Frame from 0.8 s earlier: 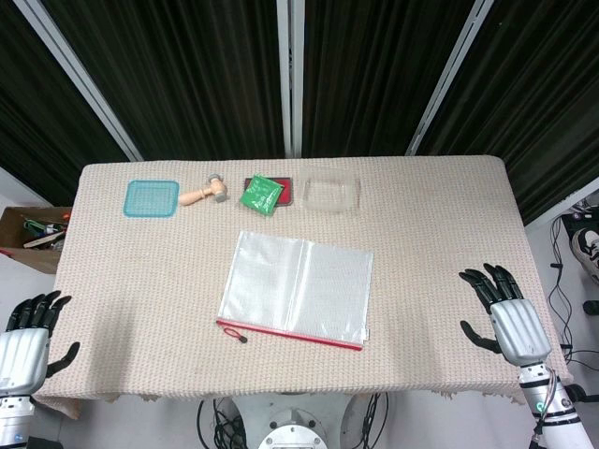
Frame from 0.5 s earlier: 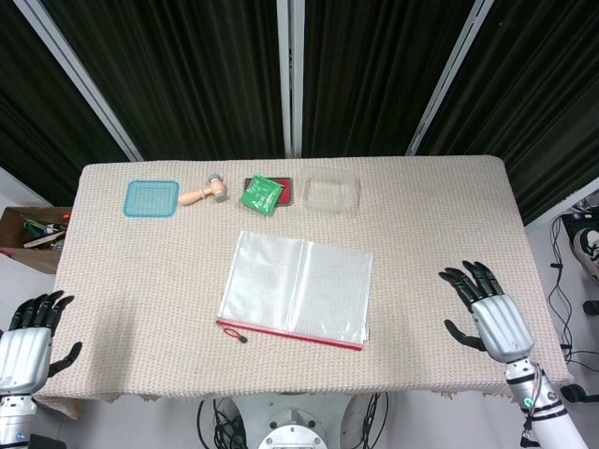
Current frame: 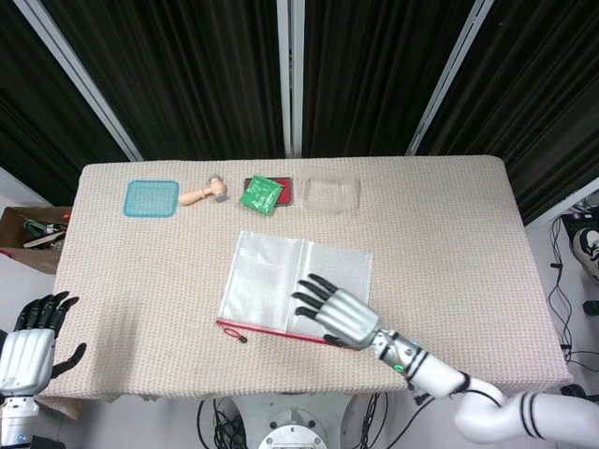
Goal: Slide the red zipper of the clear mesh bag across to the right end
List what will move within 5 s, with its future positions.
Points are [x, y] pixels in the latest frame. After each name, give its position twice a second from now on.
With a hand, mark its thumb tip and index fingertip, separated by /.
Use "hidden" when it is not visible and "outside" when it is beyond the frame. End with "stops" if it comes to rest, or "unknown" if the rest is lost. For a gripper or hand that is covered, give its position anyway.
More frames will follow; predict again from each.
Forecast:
left robot hand: [84, 344]/[79, 298] [77, 348]/[70, 301] [74, 349]/[67, 303] [75, 350]/[67, 304] [90, 345]/[83, 300] [147, 330]/[149, 292] [206, 325]/[216, 297] [235, 331]/[234, 305] [243, 333]/[240, 309] [243, 332]/[243, 310] [242, 327]/[244, 307]
right robot hand: [325, 337]/[295, 311] [226, 320]/[218, 305] [212, 327]/[204, 313] [205, 332]/[196, 319] [207, 335]/[197, 320] [219, 330]/[206, 313] [227, 325]/[214, 307] [227, 321]/[215, 303] [229, 320]/[216, 302] [232, 322]/[220, 304] [241, 323]/[228, 305]

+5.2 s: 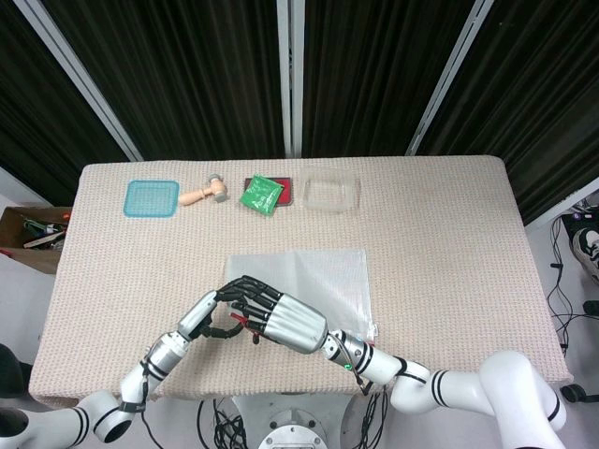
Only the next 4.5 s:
clear mesh bag with red zipper: [300, 294] [299, 299] [296, 300] [290, 297] [281, 291] [271, 282] [263, 269] [268, 267] [288, 269] [291, 269]
left robot hand: [242, 324]/[244, 305] [238, 319]/[241, 306] [236, 317]/[237, 306] [231, 312]/[231, 303] [221, 305]/[222, 298] [210, 293]/[210, 287] [195, 283]/[195, 276] [197, 285]/[197, 279] [199, 296]/[208, 268] [102, 304]/[95, 264]
right robot hand: [246, 323]/[232, 305] [251, 323]/[238, 305] [259, 317]/[245, 297] [268, 312]/[254, 293] [282, 309]/[269, 290] [303, 311]/[291, 291] [329, 316]/[320, 297] [367, 314]/[359, 296] [373, 311]/[366, 292] [441, 303]/[443, 260]

